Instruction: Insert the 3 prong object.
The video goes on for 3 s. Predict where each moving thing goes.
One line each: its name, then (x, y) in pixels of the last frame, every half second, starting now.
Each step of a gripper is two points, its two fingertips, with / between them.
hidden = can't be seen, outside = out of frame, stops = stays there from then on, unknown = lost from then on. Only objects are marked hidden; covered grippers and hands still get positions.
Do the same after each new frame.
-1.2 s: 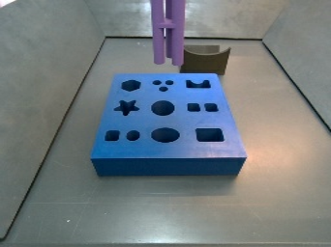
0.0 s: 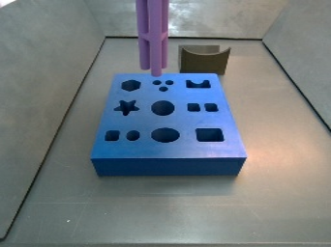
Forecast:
purple three-prong peg: (153, 15) (151, 26) (151, 32) (155, 39) (163, 44) (166, 54) (165, 69)
robot gripper: outside (132, 0)/(161, 8) (133, 3)/(161, 14) (139, 12)/(165, 25) (148, 19)/(175, 31) (151, 30)/(178, 43) (151, 47)/(177, 60)

